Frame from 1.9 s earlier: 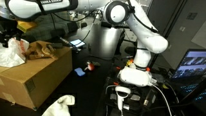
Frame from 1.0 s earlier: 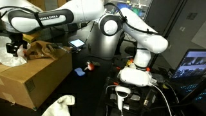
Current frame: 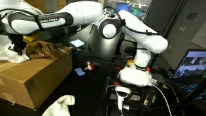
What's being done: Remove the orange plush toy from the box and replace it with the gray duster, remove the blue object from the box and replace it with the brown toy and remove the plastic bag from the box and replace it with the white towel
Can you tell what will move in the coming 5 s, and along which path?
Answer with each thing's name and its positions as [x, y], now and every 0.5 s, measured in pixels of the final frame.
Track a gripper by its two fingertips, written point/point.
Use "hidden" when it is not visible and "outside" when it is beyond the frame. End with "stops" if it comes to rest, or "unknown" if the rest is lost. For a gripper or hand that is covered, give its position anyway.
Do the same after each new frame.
white plastic bag: [9, 52] [8, 50] [8, 52] [9, 56] [12, 64] [18, 66] [32, 67] [55, 69] [73, 68] [77, 66] [74, 71]
gripper: [22, 53]/[21, 54] [15, 50]/[15, 50] [5, 41]/[4, 41] [7, 46]/[7, 46] [24, 60]/[24, 60] [35, 65]/[36, 65] [55, 60]/[55, 60] [75, 60]/[75, 60] [98, 63]/[98, 63] [91, 60]/[91, 60] [86, 67]/[86, 68]

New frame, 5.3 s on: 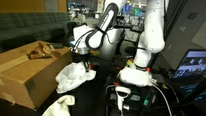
white plastic bag: [74, 77] [77, 83] [75, 85] [77, 88] [77, 88] [77, 88] [77, 88] [77, 88] [77, 88] hidden [77, 88]
gripper: [87, 71]/[87, 71] [90, 76]/[90, 76] [88, 76]/[89, 77] [84, 72]/[89, 77] [79, 74]/[87, 81] [64, 76]/[72, 86] [53, 92]/[62, 103] [53, 107]/outside [61, 115]/outside outside outside

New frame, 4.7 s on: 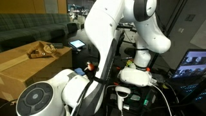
white towel: [60, 107] [60, 107] [60, 107] [60, 107] [60, 107] [60, 107] [58, 108] [53, 109] [34, 92] [24, 65] [19, 54]
gripper: outside outside outside/[65, 115] outside outside outside outside [46, 115]/[46, 115] [30, 94]/[30, 94] [16, 57]/[16, 57] [7, 41]/[7, 41]

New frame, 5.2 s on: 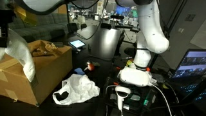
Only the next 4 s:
white towel: [17, 53] [18, 56] [18, 54] [17, 53] [18, 60] stops
gripper: [4, 43]/[4, 43] [4, 47]/[4, 47] [6, 41]/[6, 41] [13, 43]/[11, 44] [17, 39]/[9, 47] [21, 26]/[14, 36] [38, 27]/[33, 36] [56, 32]/[52, 40] [74, 40]/[70, 47]

